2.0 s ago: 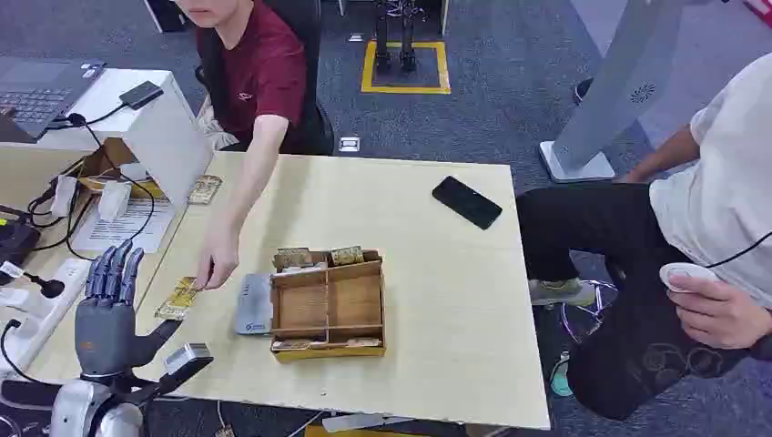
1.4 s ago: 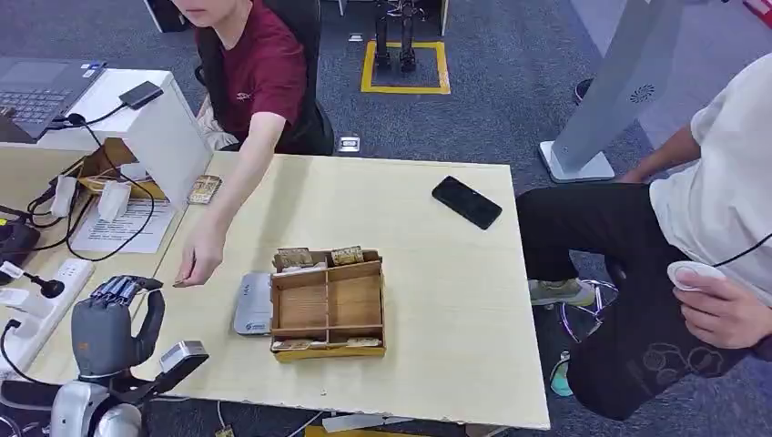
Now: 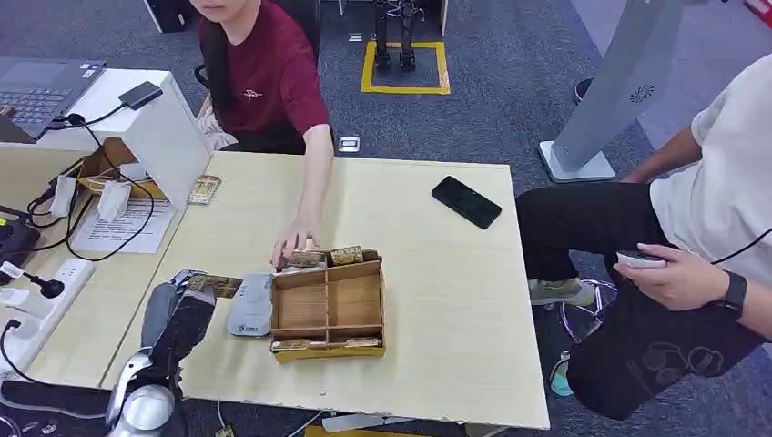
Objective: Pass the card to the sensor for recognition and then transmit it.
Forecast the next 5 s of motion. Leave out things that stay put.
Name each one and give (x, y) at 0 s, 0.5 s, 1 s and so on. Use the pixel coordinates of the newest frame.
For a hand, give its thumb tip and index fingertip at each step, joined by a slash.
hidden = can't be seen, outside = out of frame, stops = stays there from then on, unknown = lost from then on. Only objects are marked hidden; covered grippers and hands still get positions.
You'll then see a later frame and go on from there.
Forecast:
gold card: (215, 285) (226, 290) (231, 295) (234, 296) (236, 296) (238, 296) (240, 297) (244, 302) (179, 232) (138, 191) (181, 195)
brown patterned card: (305, 260) (315, 258) (326, 259) (334, 260) (336, 261) (338, 262) (338, 262) (327, 262) (327, 270) stops
wooden organizer box: (327, 305) (336, 308) (345, 311) (350, 313) stops
white handheld controller: (642, 260) (630, 271) (622, 277) (615, 279) (612, 281) (609, 282) (620, 275) (666, 249) (633, 235) (617, 231) (665, 220)
robot hand: (203, 291)/(197, 275) (213, 296)/(208, 281) (219, 300)/(213, 285) (222, 301)/(216, 286) (224, 301)/(219, 286) (227, 302)/(222, 286) (229, 303)/(224, 287) (233, 305)/(227, 292) (171, 238)/(164, 226) (132, 199)/(127, 186) (140, 208)/(104, 183)
human hand on the left: (275, 262)/(281, 268) (283, 259)/(291, 265) (293, 257)/(302, 265) (293, 257)/(299, 268) (273, 254)/(278, 270) (253, 251)/(257, 273) (317, 229)/(326, 241) (311, 247)/(322, 256) (249, 207)/(259, 237) (190, 185)/(193, 214) (187, 189)/(185, 199)
human hand on the right: (638, 245)/(614, 267) (626, 257)/(604, 277) (617, 263)/(598, 283) (611, 266)/(592, 285) (608, 268)/(589, 286) (606, 269)/(586, 287) (616, 262)/(597, 281) (665, 235)/(635, 252) (639, 223)/(609, 239) (619, 218)/(594, 235) (663, 206)/(641, 219)

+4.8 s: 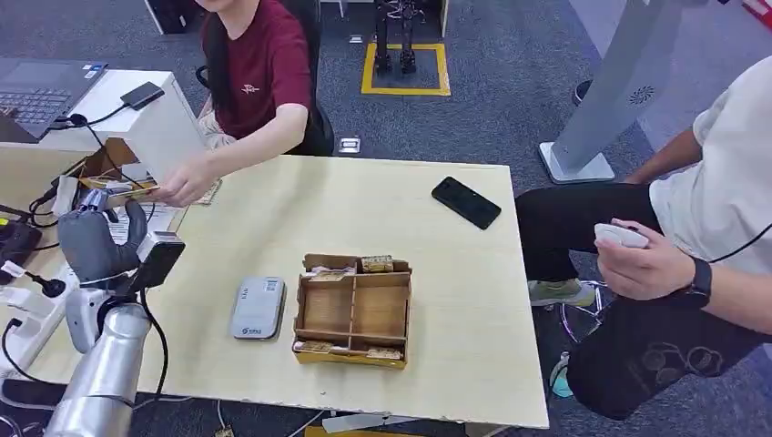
gold card: (135, 192) (251, 200) stops
white handheld controller: (621, 237) (731, 194) (702, 184) (672, 175) (645, 173) (638, 171) (636, 168) (631, 168) (626, 170) (623, 173) (622, 176)
robot hand: (130, 202)/(127, 187) (154, 217)/(69, 177) (225, 270)/(177, 220) (288, 314)/(275, 258) (313, 321)/(326, 271) (319, 310)/(329, 255) (323, 308)/(329, 247) (326, 305)/(328, 244) (329, 306)/(330, 246) stops
human hand on the left: (157, 188)/(151, 197) (232, 191)/(235, 202) (274, 225)/(282, 236) (308, 253)/(320, 263) stops
human hand on the right: (613, 221)/(596, 243) (738, 185)/(708, 185) (705, 174)/(682, 174) (674, 165)/(655, 165) (650, 165)/(628, 165) (642, 163)/(620, 163) (639, 161)/(619, 161) (635, 162)/(614, 162) (630, 165)/(609, 165) (627, 169)/(605, 169) (625, 172)/(604, 174)

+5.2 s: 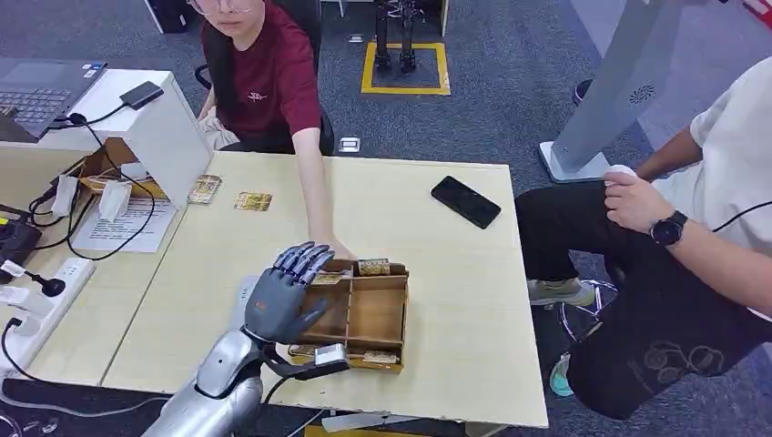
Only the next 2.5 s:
brown patterned card: (323, 278) (324, 280) (309, 254) (280, 220) (223, 181) (224, 190)
white handheld controller: (621, 177) (628, 174) (665, 144) (663, 140) (639, 160) (637, 162)
robot hand: (326, 301)/(333, 252) (318, 286)/(321, 274) (302, 257)/(307, 245) (273, 221)/(280, 212) (226, 184)/(232, 175) (221, 193)/(227, 183)
human hand on the left: (309, 257)/(324, 267) (310, 261)/(327, 270) (308, 252)/(326, 266) (287, 204)/(303, 240) (232, 137)/(233, 185) (239, 188)/(230, 199)
human hand on the right: (625, 174)/(603, 176) (632, 171)/(610, 173) (675, 140)/(646, 143) (679, 135)/(647, 140) (654, 156)/(622, 160) (653, 158)/(619, 162)

